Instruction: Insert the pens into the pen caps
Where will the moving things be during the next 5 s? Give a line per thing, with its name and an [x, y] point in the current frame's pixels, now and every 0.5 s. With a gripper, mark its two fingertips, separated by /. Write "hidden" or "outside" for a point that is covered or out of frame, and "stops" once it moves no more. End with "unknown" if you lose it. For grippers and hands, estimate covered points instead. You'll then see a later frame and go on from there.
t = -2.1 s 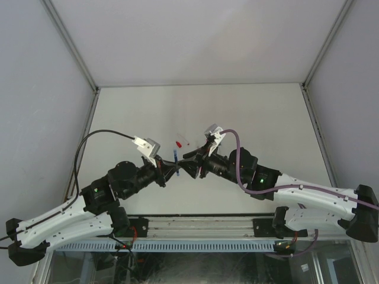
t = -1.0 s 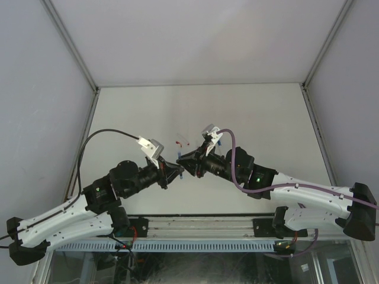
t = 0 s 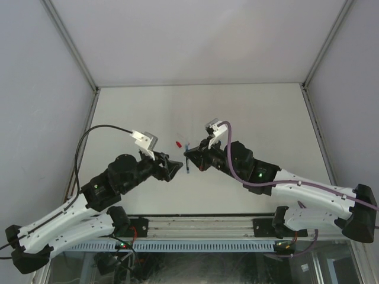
blue pen with clear cap: [187, 156] [190, 152] [192, 152] [193, 155] [198, 154] [205, 153] stops
robot's left gripper: [169, 156]/[182, 163] [142, 148]/[161, 151] [128, 150]/[149, 151] stops
robot's right gripper: [186, 151]/[186, 151] [195, 142]/[195, 142] [188, 146]/[188, 146] [190, 152]/[190, 152] [198, 150]/[198, 150] [205, 150]/[205, 150] [206, 151]/[207, 151] [206, 151]/[206, 151] [204, 151]/[207, 151] [202, 145]/[206, 145] [203, 138]/[208, 138]

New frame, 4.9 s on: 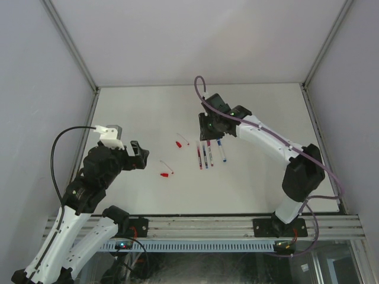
thin white pen with red ends: [167, 167] [167, 167] [167, 167] [167, 167] [167, 167] [167, 167] [167, 167] [167, 167] [167, 167] [169, 165] [179, 167]
robot's left gripper: [126, 151]/[147, 152] [126, 151]/[147, 151] [125, 151]/[146, 151] [124, 151]/[146, 151] [124, 151]/[145, 151] [117, 151]/[139, 150] [104, 154]/[126, 150] stops
robot's right gripper: [202, 138]/[207, 138] [204, 139]/[211, 136] [217, 148]/[232, 142] [217, 144]/[236, 138] [208, 147]/[225, 142] [186, 146]/[198, 141] [163, 163]/[168, 160] [165, 166]/[169, 164] [168, 169]/[171, 167] [171, 168]/[173, 166] [183, 170]/[183, 170]

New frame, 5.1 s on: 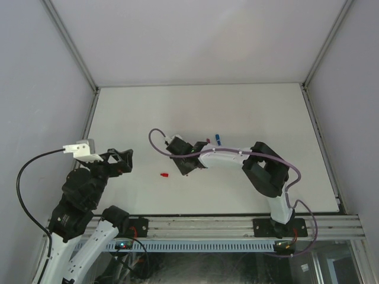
thin white pen with red ends: [181, 168] [175, 160] [168, 153] [162, 153] [159, 154] [158, 154] [159, 154] [159, 151] [158, 149] [153, 152] [138, 150]
robot's left gripper: [110, 154]/[131, 150] [132, 157]/[149, 154] [147, 156]/[161, 154] [152, 153]/[161, 151] [156, 150]/[159, 150] [157, 150]/[158, 150] [155, 151]/[160, 150] [155, 151]/[161, 150] [160, 151]/[161, 151] [159, 155]/[159, 155] [141, 152]/[141, 152]
robot's right gripper: [184, 170]/[184, 170] [181, 163]/[181, 163] [169, 156]/[169, 156] [163, 156]/[163, 156] [161, 158]/[161, 158] [159, 161]/[162, 159] [160, 164]/[160, 164] [160, 161]/[160, 161] [159, 159]/[159, 159] [160, 159]/[164, 156] [170, 159]/[181, 152]

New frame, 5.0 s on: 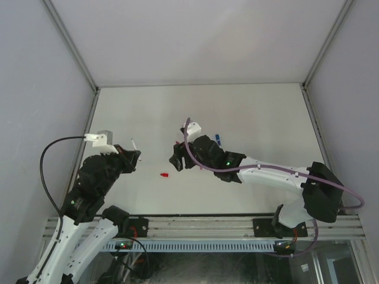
thin white pen with red ends: [136, 150] [122, 155] [112, 158] [109, 158] stops
robot's left gripper: [138, 152]/[138, 152] [126, 157]/[126, 157] [113, 159]/[113, 159] stops
robot's right gripper: [170, 160]/[181, 154] [156, 164]/[171, 162] [153, 168]/[170, 169] [157, 166]/[173, 168] [159, 168]/[175, 170] [160, 172]/[174, 173] [164, 173]/[170, 174] [172, 174]/[177, 174] [183, 179]/[187, 176] [190, 182]/[193, 177] [190, 184]/[194, 177]

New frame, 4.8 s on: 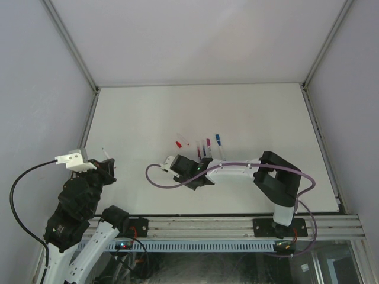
thin white pen with red ends: [109, 158] [109, 158] [109, 158] [109, 158] [109, 158] [109, 158] [109, 158] [112, 157] [117, 156] [123, 154] [142, 155]
red pen cap: hidden hidden [194, 182] [194, 182] [194, 182] [194, 182] [194, 182] hidden hidden [196, 156] [204, 151]
robot's left gripper: [112, 160]/[112, 160] [112, 160]/[112, 160] [112, 160]/[112, 160] [112, 160]/[112, 160] [112, 160]/[112, 160] [112, 160]/[112, 160] [112, 160]/[112, 160] [113, 159]/[113, 159] [119, 158]/[119, 158] [125, 156]/[125, 156] [140, 156]/[140, 156]
robot's right gripper: [191, 183]/[193, 178] [184, 183]/[192, 170] [180, 170]/[196, 165] [183, 175]/[198, 179] [189, 176]/[200, 180] [192, 177]/[200, 180] [195, 178]/[197, 179] [198, 178]/[198, 178] [189, 168]/[189, 168] [195, 159]/[195, 159] [205, 143]/[205, 143]

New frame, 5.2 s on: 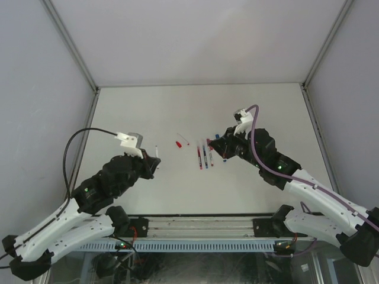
thin white pen with red ends: [157, 157] [170, 158] [172, 157] [170, 157] [168, 157] [169, 157] [173, 159] stops
red pen cap: [211, 146] [211, 143] [204, 142] [190, 135] [179, 138] [178, 133] [173, 138] [172, 140] [171, 143] [170, 145] [170, 148]
robot's left gripper: [159, 160]/[159, 160] [173, 161]/[173, 161] [174, 159]/[174, 159] [173, 160]/[173, 160] [171, 159]/[171, 159] [171, 159]/[171, 159] [175, 162]/[175, 162] stops
robot's right gripper: [211, 142]/[211, 142] [213, 140]/[213, 140] [203, 138]/[203, 138] [189, 132]/[189, 132] [179, 136]/[179, 136] [177, 131]/[177, 131] [172, 136]/[172, 136] [171, 139]/[171, 138] [170, 141]/[170, 141] [169, 143]/[169, 143] [169, 146]/[169, 146]

